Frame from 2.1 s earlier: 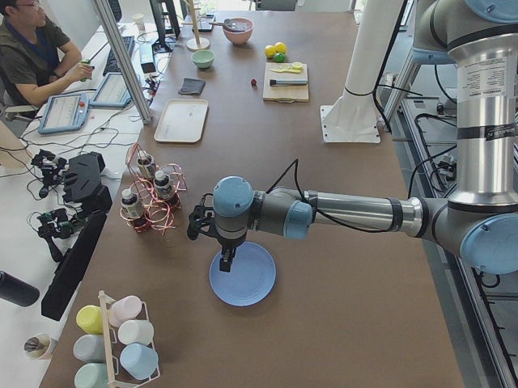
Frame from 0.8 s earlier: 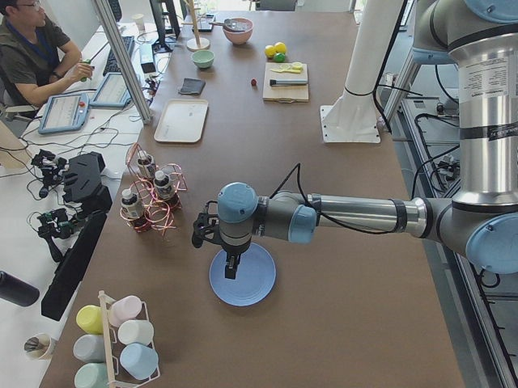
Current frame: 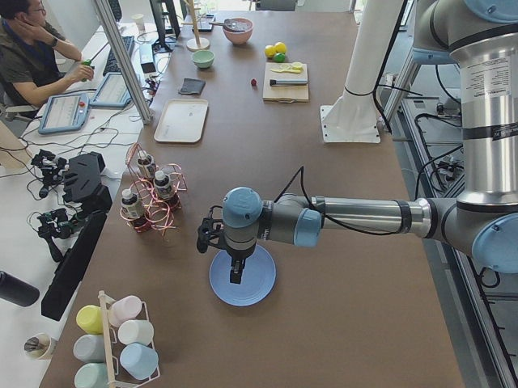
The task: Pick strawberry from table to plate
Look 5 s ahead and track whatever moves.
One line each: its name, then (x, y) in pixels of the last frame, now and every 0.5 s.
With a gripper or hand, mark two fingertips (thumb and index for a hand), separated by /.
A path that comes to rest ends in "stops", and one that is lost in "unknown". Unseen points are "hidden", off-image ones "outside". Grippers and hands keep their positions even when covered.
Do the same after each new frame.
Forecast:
blue plate: (242, 274) (242, 274) (242, 274) (242, 274) (242, 274) (242, 274) (242, 274) (242, 272) (243, 239) (245, 199) (247, 160)
human hand on the left: (29, 26)/(15, 21) (34, 25)/(22, 19) stops
robot's left gripper: (237, 277)/(242, 248) (238, 277)/(243, 249) (236, 285)/(241, 256) (223, 304)/(229, 276) (225, 318)/(232, 292) (229, 315)/(235, 293) (230, 312)/(235, 292) (231, 307)/(233, 296) (231, 290)/(232, 289) (229, 234)/(229, 233) (241, 184)/(241, 183)

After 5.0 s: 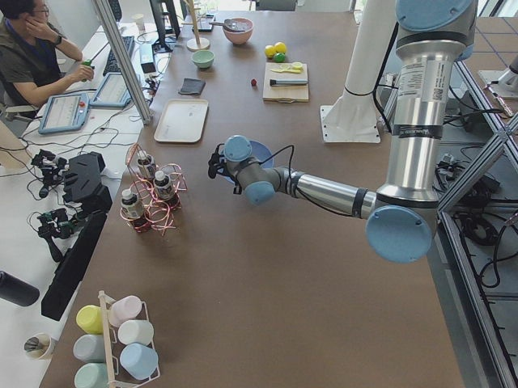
blue plate: (247, 162) (254, 133) (261, 120) (266, 118) stops
red strawberry: (253, 82) (253, 82) (253, 82) (253, 82) (253, 82) (253, 82) (253, 82) (253, 82) (257, 90) (261, 98) (265, 107)
human hand on the left: (36, 23)/(25, 18) (39, 22)/(29, 18) (38, 46)/(33, 48) (39, 75)/(40, 85) (50, 76)/(51, 82) stops
robot's left gripper: (240, 187)/(240, 186) (250, 150)/(250, 149) (262, 137)/(262, 136) (267, 135)/(267, 134) (265, 137)/(265, 126) (252, 139)/(253, 125) (237, 155)/(240, 140) (234, 159)/(238, 144) (234, 159)/(238, 144) (228, 176)/(233, 160) (219, 198)/(226, 181)
robot's right gripper: (259, 6)/(255, 1) (256, 11)/(251, 6) (254, 15)/(249, 10) (253, 18)/(248, 13) (251, 24)/(246, 19) (248, 47)/(245, 42) (252, 77)/(251, 70) (255, 85)/(254, 78) (255, 85)/(254, 82) (252, 90)/(252, 88) (266, 111)/(266, 108)

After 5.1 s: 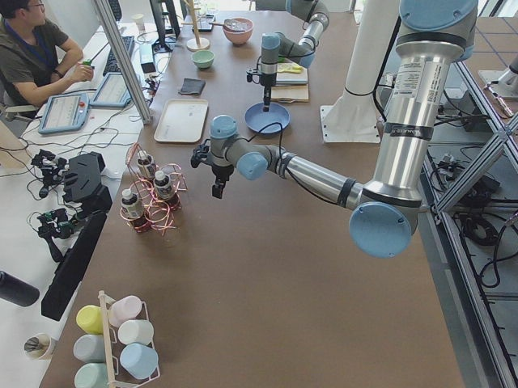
robot's left gripper: (219, 198)/(226, 182) (219, 198)/(226, 182) (219, 199)/(226, 182) (217, 199)/(223, 181) (203, 218)/(212, 199) (207, 250)/(217, 227) (220, 271)/(228, 245) stops
robot's right gripper: (268, 114)/(268, 112) (271, 120)/(271, 116) (271, 120)/(271, 113) (255, 97)/(257, 89) (242, 54)/(241, 47) (247, 22)/(243, 16) (252, 15)/(248, 9) stops

